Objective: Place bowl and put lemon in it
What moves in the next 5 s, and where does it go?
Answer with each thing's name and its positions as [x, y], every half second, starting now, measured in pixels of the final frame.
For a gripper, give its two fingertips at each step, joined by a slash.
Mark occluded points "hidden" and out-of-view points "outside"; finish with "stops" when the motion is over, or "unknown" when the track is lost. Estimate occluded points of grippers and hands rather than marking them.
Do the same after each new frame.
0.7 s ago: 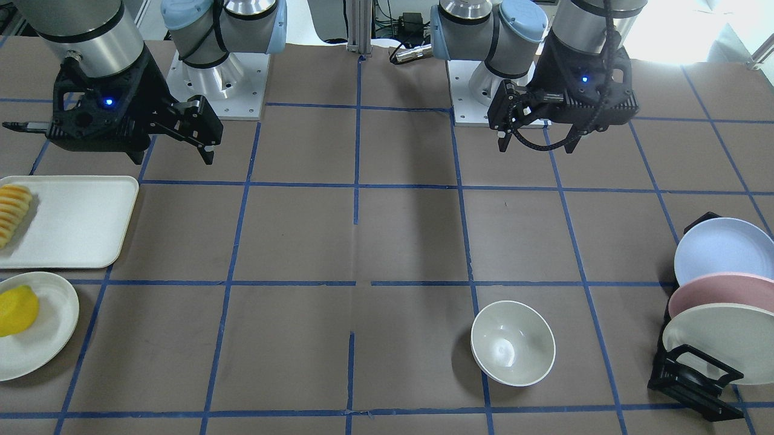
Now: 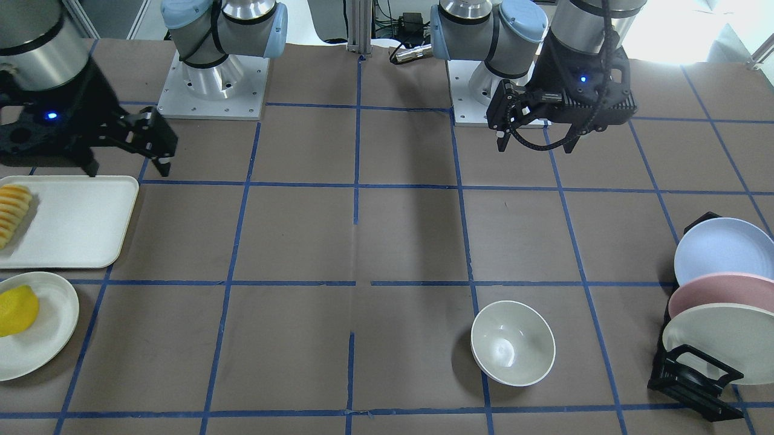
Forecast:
white bowl: [513, 343] [513, 343] [513, 343] [513, 343] [513, 343] [469, 325] [419, 304] [375, 286] [358, 280] stops
yellow lemon: [14, 311] [14, 311] [14, 311] [14, 311] [11, 313] [22, 305] [33, 296] [50, 289] [90, 289] [159, 292] [235, 297]
robot's left gripper: [562, 150]/[502, 149] [564, 164]/[506, 163] [583, 264]/[532, 265] [583, 325]/[537, 321] [553, 349]/[523, 346] [537, 346]/[537, 346] [480, 305]/[480, 305] [406, 287]/[406, 287] [389, 281]/[389, 281] [406, 281]/[391, 282] [463, 227]/[412, 230]
robot's right gripper: [167, 172]/[102, 173] [59, 235]/outside [24, 298]/outside [40, 308]/outside [37, 309]/[5, 315] [19, 303]/outside [27, 288]/outside [85, 281]/[46, 284] [123, 282]/[85, 283] [171, 287]/[134, 287] [237, 306]/[200, 304]

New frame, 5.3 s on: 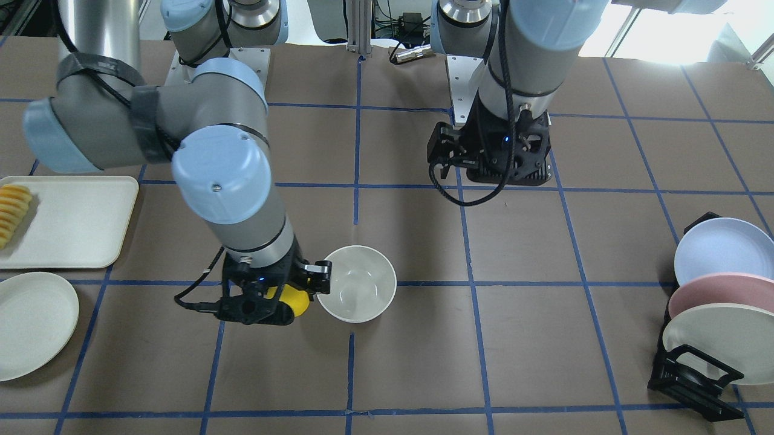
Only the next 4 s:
yellow lemon: [288, 300] [323, 293] [356, 288] stops
robot's left gripper: [504, 176]/[446, 173] [539, 153]/[479, 145] [559, 154]/[498, 148] [560, 152]/[499, 147] [560, 152]/[498, 146] [559, 151]/[498, 145] [562, 150]/[501, 145] stops
robot's right gripper: [312, 293]/[277, 291] [374, 280]/[342, 279] [373, 283]/[344, 282] [373, 284]/[342, 283] [377, 262]/[328, 261] [296, 202]/[237, 198] [214, 155]/[151, 149] stops

